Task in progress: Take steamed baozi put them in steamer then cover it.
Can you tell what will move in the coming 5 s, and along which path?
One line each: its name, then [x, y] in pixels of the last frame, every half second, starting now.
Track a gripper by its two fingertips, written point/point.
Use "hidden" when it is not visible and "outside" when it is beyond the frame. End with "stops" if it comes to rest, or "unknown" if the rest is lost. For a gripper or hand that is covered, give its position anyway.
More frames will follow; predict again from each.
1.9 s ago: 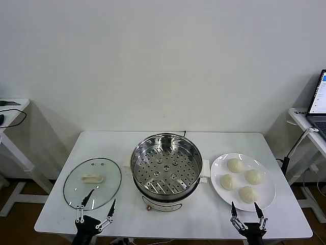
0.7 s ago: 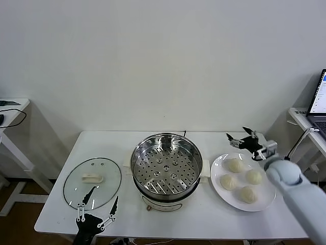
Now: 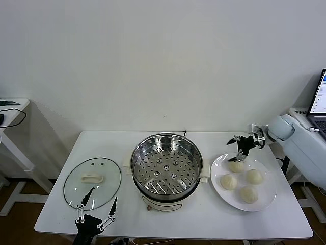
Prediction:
white baozi: [235, 165] [235, 165] [235, 165] [225, 152] [206, 136] [181, 139] [168, 147] [165, 153] stops
robot's left gripper: [92, 189]/[116, 199] [90, 190]/[114, 199] [89, 191]/[114, 200] [88, 190]/[113, 198] [89, 189]/[114, 197] [88, 188]/[113, 196] [89, 188]/[114, 196] [87, 188]/[113, 196] [85, 187]/[111, 195] [87, 188]/[113, 196] [88, 188]/[114, 197]
robot's right gripper: [233, 151]/[236, 167] [235, 156]/[241, 172] [235, 160]/[239, 172] [225, 146]/[231, 158] [185, 124]/[198, 133] [166, 140]/[182, 143] [162, 152]/[177, 153] [159, 154]/[177, 156] [168, 140]/[187, 147] [212, 139]/[221, 156] [227, 164]/[233, 181]

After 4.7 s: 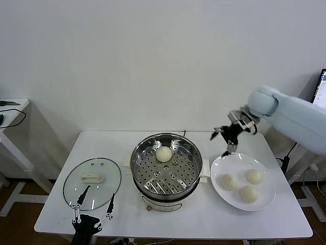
white baozi: [229, 182] [229, 182] [228, 182] [225, 172] [211, 151] [177, 152] [160, 163] [152, 169] [150, 170] stops
robot's right gripper: [221, 149]/[229, 166] [229, 170]/[234, 187] [230, 177]/[234, 192] [227, 163]/[232, 177] [200, 138]/[209, 151] [170, 150]/[180, 162] [157, 159]/[166, 171] [149, 163]/[158, 176] [145, 162]/[156, 179] [165, 146]/[177, 162] [226, 146]/[238, 163]

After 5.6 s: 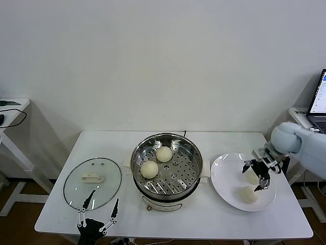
white baozi: [249, 194] [249, 194] [228, 179] [207, 163] [187, 148] [176, 166] [173, 177] [171, 181] stops
robot's left gripper: [93, 192]/[118, 200] [93, 193]/[117, 201] [92, 193]/[117, 201] [93, 192]/[118, 200] [90, 191]/[115, 199] stops
robot's right gripper: [247, 177]/[258, 196] [245, 186]/[255, 204] [243, 184]/[250, 198] [212, 145]/[223, 156] [177, 151]/[194, 156] [169, 173]/[187, 170] [167, 182]/[184, 177] [165, 185]/[184, 178] [167, 166]/[188, 164] [212, 129]/[225, 145] [249, 147]/[256, 164]

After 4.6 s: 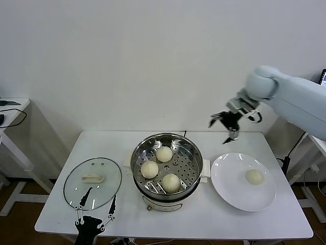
white baozi: [254, 177] [254, 177] [254, 177] [254, 173] [253, 167] [237, 150] [206, 145] [191, 151] [189, 157] [186, 162] [186, 163]
robot's left gripper: [90, 189]/[115, 197] [88, 190]/[113, 197] [88, 190]/[113, 198] [87, 190]/[112, 197] [86, 189]/[112, 196] [88, 187]/[113, 194] [86, 186]/[111, 193] [83, 184]/[108, 191] stops
robot's right gripper: [223, 129]/[234, 146] [251, 152]/[258, 169] [256, 165]/[262, 182] [254, 170]/[260, 185] [254, 166]/[259, 179] [235, 141]/[243, 154] [199, 139]/[209, 152] [185, 147]/[196, 160] [183, 153]/[193, 165] [184, 157]/[195, 168] [182, 155]/[194, 170]

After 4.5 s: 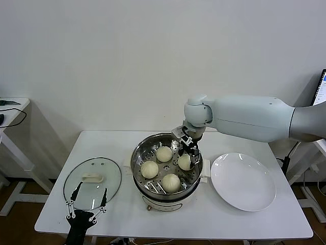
robot's left gripper: [81, 184]/[106, 190] [80, 184]/[106, 190] [80, 180]/[106, 186] [79, 173]/[105, 180] [76, 166]/[101, 174] [80, 171]/[97, 181] [82, 176]/[92, 186] [85, 171]/[91, 182] [85, 166]/[91, 176] [87, 164]/[92, 174] [89, 166]/[91, 171]
robot's right gripper: [184, 157]/[195, 168] [182, 155]/[194, 170] [174, 145]/[186, 163] [172, 94]/[165, 115] [225, 100]/[205, 108] [243, 139]/[223, 140] [245, 156]/[224, 156] [244, 163]/[223, 162] [243, 165]/[222, 165] [245, 166]/[224, 166] [248, 162]/[226, 162]

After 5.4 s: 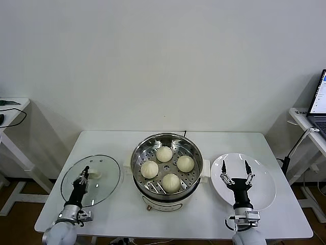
glass lid with white handle: [91, 181] [101, 164] [111, 147] [133, 145] [154, 153] [160, 159] [165, 163] stops
robot's left gripper: [89, 167]/[90, 168] [73, 151]/[74, 152] [81, 125]/[83, 126] [125, 126]/[126, 128] [149, 134]/[150, 136] [159, 140]/[159, 142] [162, 142]/[163, 144] [165, 142]/[165, 144] [166, 144]/[166, 146] [166, 145]/[166, 147] [166, 144]/[166, 149]
robot's right gripper: [248, 162]/[226, 162] [247, 163]/[225, 162] [249, 168]/[228, 167] [253, 171]/[231, 170] [256, 173]/[234, 171] [256, 174]/[234, 171] stops

